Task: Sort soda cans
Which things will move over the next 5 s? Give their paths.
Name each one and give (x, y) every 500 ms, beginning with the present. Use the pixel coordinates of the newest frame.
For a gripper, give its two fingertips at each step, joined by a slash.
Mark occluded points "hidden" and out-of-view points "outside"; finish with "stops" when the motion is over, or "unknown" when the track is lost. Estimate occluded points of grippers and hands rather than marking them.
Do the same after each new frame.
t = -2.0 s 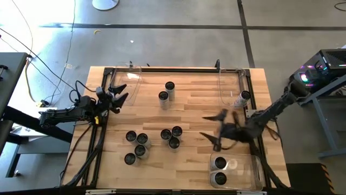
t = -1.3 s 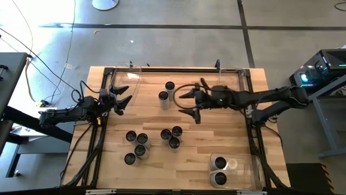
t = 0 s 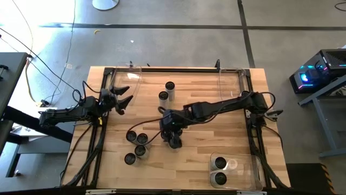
silver can with black top: (167, 136) (167, 136) (167, 136) (165, 131) (164, 125) hidden (209, 99) (219, 99) (234, 99) stops
robot's right gripper: (164, 141)/(163, 128) (164, 138)/(165, 125) (163, 138)/(164, 126) (163, 136)/(164, 127) (159, 130)/(161, 121) (167, 117)/(170, 108) (194, 106)/(199, 98) (227, 84)/(235, 80) (230, 91)/(237, 86) (227, 95)/(234, 91) (226, 97)/(234, 92)

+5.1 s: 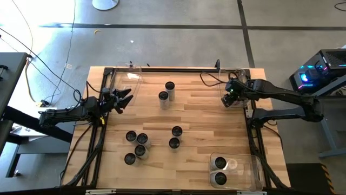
robot's left gripper: (131, 90)/(133, 96) (132, 91)/(134, 97) (128, 90)/(131, 100) (128, 90)/(131, 99) (129, 92)/(131, 98) (133, 94)/(133, 95) (129, 92)/(131, 97) (127, 95)/(130, 100) (134, 100)/(134, 100) (140, 96)/(141, 96) (138, 94)/(141, 97)
robot's right gripper: (226, 97)/(235, 92) (226, 86)/(236, 82) (204, 96)/(211, 89) (197, 112)/(201, 103) (194, 119)/(199, 109) stops

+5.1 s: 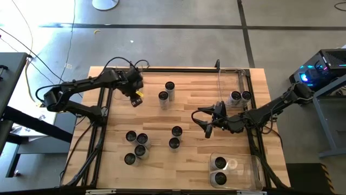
clear plastic bin: (129, 82) (128, 83) (131, 83) (134, 84) stops
robot's left gripper: (136, 94)/(138, 99) (133, 98)/(134, 100) (136, 102)/(136, 103) (140, 101)/(140, 102) (140, 98)/(141, 101) (140, 95)/(141, 102) (147, 89)/(148, 98) (163, 97)/(162, 107) (167, 97)/(166, 109) (168, 101)/(168, 113) (165, 97)/(167, 108)

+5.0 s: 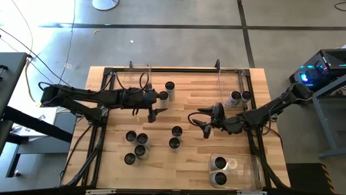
silver can with black top: (164, 100) (164, 100) (164, 100) (164, 100) (160, 98) (155, 95) (148, 93) (131, 90) (128, 91) stops
robot's left gripper: (165, 97)/(167, 108) (163, 94)/(166, 105) (163, 92)/(167, 103) (162, 89)/(167, 100) (164, 92)/(168, 103) (164, 92)/(167, 101) (142, 79)/(146, 88) (124, 78)/(130, 84) (125, 82)/(131, 88) (126, 83)/(132, 90) (127, 84)/(133, 91)

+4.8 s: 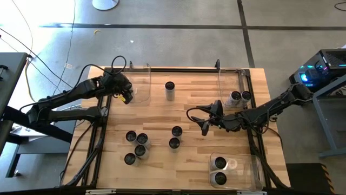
silver can with black top: (129, 93) (129, 94) (131, 96) (132, 97) (134, 98) (135, 99) stops
robot's left gripper: (127, 83)/(132, 90) (128, 85)/(132, 93) (129, 87)/(134, 94) (131, 89)/(136, 97) (131, 89)/(136, 97) (132, 88)/(136, 97) (133, 89)/(137, 98) (133, 88)/(137, 97) (132, 84)/(137, 93) (131, 87)/(136, 97) (132, 87)/(137, 97)

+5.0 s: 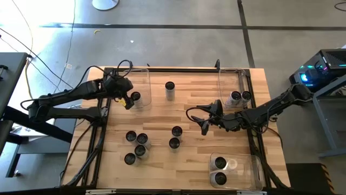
silver can with black top: (137, 100) (135, 100) (135, 100) (135, 100) (135, 100) (135, 100) (137, 100) (143, 101) (148, 102) stops
robot's left gripper: (132, 87)/(137, 97) (129, 88)/(134, 98) (131, 90)/(135, 101) (130, 89)/(133, 100) (131, 90)/(136, 100) (133, 92)/(137, 102) (135, 94)/(138, 102) (142, 94)/(145, 102) (147, 96)/(149, 105) (143, 93)/(145, 103) (135, 101)/(136, 109)

